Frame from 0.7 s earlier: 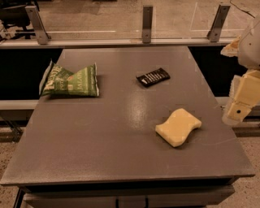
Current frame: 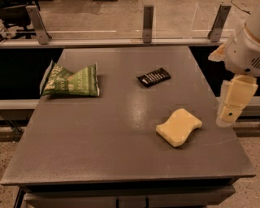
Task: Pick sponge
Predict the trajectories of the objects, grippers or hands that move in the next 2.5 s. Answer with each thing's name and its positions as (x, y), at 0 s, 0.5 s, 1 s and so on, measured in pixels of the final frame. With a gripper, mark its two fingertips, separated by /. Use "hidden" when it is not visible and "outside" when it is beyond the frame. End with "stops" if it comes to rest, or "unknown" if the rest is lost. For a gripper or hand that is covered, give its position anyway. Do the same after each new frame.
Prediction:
yellow sponge: (178, 127) (178, 127) (178, 127) (178, 117) (178, 107) (178, 100)
robot gripper: (209, 58)/(221, 124) (186, 79)/(208, 135) (164, 101)/(194, 147) (165, 97)/(190, 134) (167, 93)/(185, 122) (168, 90)/(182, 113)

